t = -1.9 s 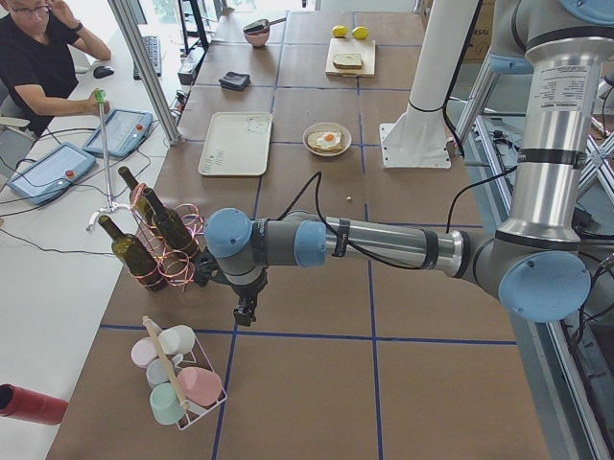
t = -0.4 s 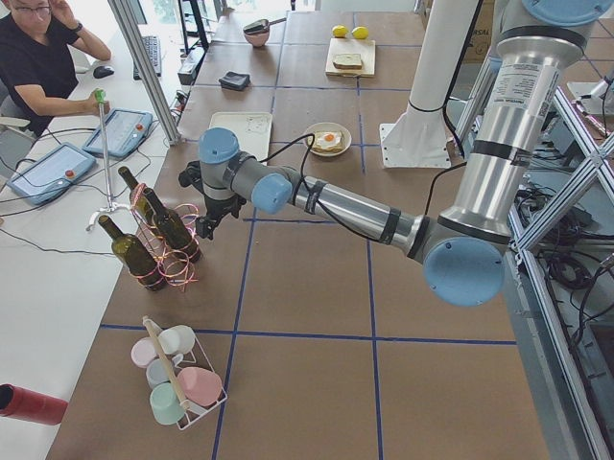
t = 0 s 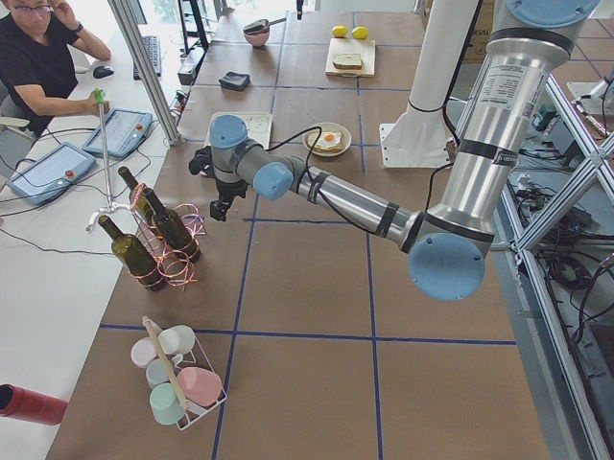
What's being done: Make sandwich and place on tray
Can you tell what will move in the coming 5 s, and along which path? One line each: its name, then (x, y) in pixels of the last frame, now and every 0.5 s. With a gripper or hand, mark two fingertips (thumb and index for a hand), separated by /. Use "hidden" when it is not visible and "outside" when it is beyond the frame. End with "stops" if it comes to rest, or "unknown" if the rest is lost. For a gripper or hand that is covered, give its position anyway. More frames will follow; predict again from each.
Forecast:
robot's left gripper: (223, 220)/(241, 199) (234, 202)/(248, 180) (242, 194)/(254, 171) stops
robot's right gripper: (300, 23)/(301, 18) (321, 38)/(323, 33) (336, 48)/(337, 42) (344, 56)/(344, 50) (346, 59)/(347, 55) (348, 59)/(348, 56) (348, 60)/(348, 56) (348, 60)/(348, 57) (348, 60)/(348, 59) (347, 59)/(347, 58) (342, 53)/(341, 52)

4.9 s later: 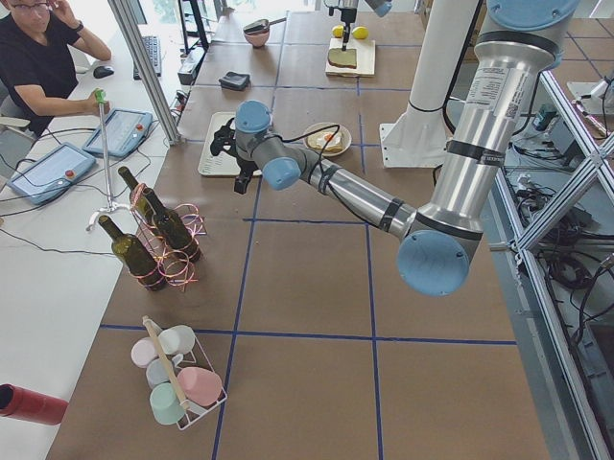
plain bread slice: (342, 58) (329, 73) (316, 87) (307, 102) (318, 120) (325, 131) stops
robot's left gripper: (243, 191)/(255, 168) (244, 189)/(255, 166) (251, 184)/(260, 161) (264, 179)/(270, 155) (265, 180)/(271, 156) (265, 180)/(271, 157) (268, 179)/(273, 156) (289, 168)/(292, 146) (315, 166)/(315, 149) (327, 158)/(327, 147) (330, 160)/(330, 152)
robot's right gripper: (344, 54)/(343, 54) (328, 54)/(328, 54) (305, 69)/(305, 69) (310, 98)/(310, 98) (325, 119)/(325, 119) (326, 124)/(327, 124) (323, 124)/(324, 122) (302, 103)/(306, 97) (291, 80)/(293, 71) (290, 66)/(289, 56) (290, 63)/(289, 54)

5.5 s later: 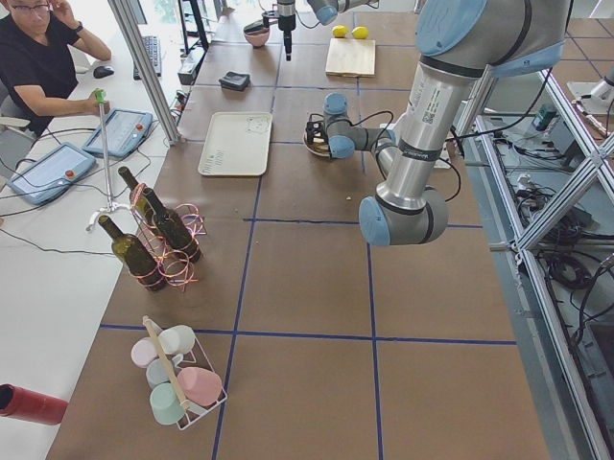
plain bread slice: (324, 135) (325, 128) (321, 121) (296, 116) (255, 115) (231, 126) (230, 129) (229, 132) stops
round white plate: (327, 139) (328, 132) (324, 124) (300, 119) (259, 118) (236, 129) (235, 132) (235, 135) stops
bread slice with fried egg: (326, 141) (327, 134) (323, 126) (298, 120) (257, 120) (234, 131) (234, 134) (233, 137) stops
hand on the right: (53, 10)/(49, 2) (52, 10)/(48, 2) (51, 10)/(47, 2) (51, 10)/(47, 2) (50, 10)/(46, 2) (49, 9)/(45, 2) (50, 9)/(46, 2) (51, 9)/(47, 3) (57, 17)/(54, 11) (81, 47)/(83, 47) (103, 72)/(108, 77)
robot's left gripper: (332, 159)/(332, 153) (332, 154)/(332, 153) (329, 141)/(329, 140) (311, 132)/(311, 131) (278, 130)/(277, 129) (255, 140)/(255, 139) (252, 145)/(251, 144) (254, 148)/(250, 143) (260, 158)/(248, 140) (261, 168)/(256, 147) (244, 195)/(251, 175)
robot's right gripper: (289, 63)/(289, 54) (290, 62)/(289, 52) (289, 56)/(288, 47) (293, 39)/(290, 29) (298, 20)/(294, 12) (301, 15)/(298, 8) (302, 13)/(298, 6) (301, 12)/(297, 5) (301, 11)/(298, 4) (304, 11)/(302, 3) (306, 8)/(306, 1)

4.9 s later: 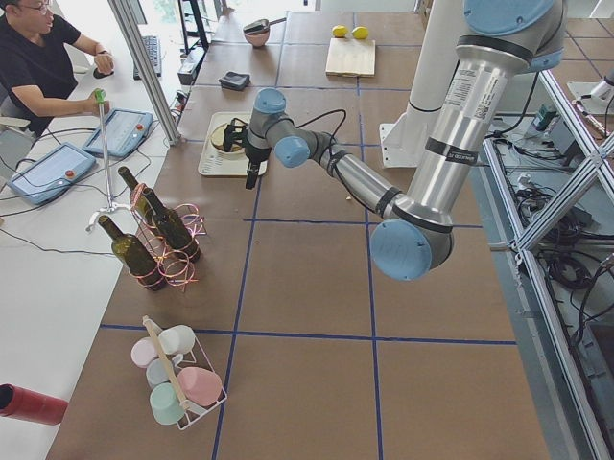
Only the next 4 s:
hand on the left: (97, 91)/(107, 103) (87, 87)/(93, 100) (89, 82)/(95, 92) (90, 78)/(96, 84) (92, 81)/(101, 88) (95, 92)/(107, 102) (97, 95)/(108, 104) stops
hand on the right: (100, 71)/(105, 75) (114, 77)/(119, 84) (114, 78)/(119, 85) (113, 80)/(119, 87) (99, 83)/(102, 90) (72, 87)/(72, 94) stops
robot's left gripper: (249, 188)/(253, 168) (226, 221)/(242, 203) (237, 277)/(254, 251) (252, 317)/(264, 287) (261, 332)/(269, 298) stops

